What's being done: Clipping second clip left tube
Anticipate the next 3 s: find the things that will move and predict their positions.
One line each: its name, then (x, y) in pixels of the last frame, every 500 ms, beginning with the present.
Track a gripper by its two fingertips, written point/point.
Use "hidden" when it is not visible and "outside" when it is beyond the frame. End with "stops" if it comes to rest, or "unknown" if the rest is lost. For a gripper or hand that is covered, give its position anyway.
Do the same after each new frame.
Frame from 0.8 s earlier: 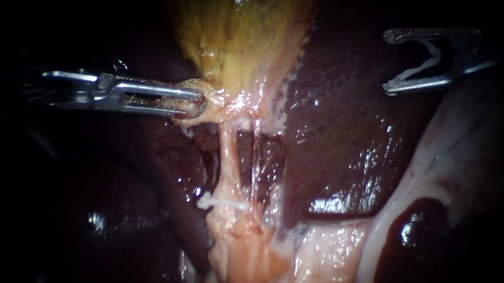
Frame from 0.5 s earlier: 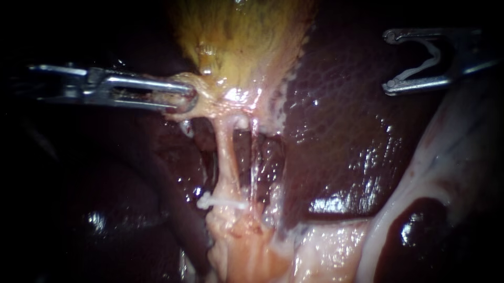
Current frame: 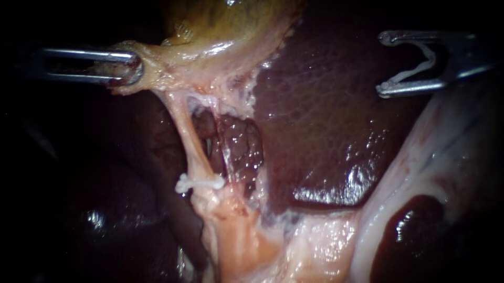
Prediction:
white surgical clip: (412, 64) (352, 107) (293, 150) (243, 182) (233, 173) (215, 188) (200, 200)
left gripper: (143, 64)/(139, 74) (146, 67)/(143, 76) (149, 70)/(146, 79) (152, 72)/(149, 81) stops
right gripper: (380, 38)/(378, 91) (322, 83)/(318, 136) (263, 129)/(258, 180) (216, 163)/(209, 213) (209, 151)/(202, 201) (186, 168)/(181, 217) (167, 182)/(165, 230)

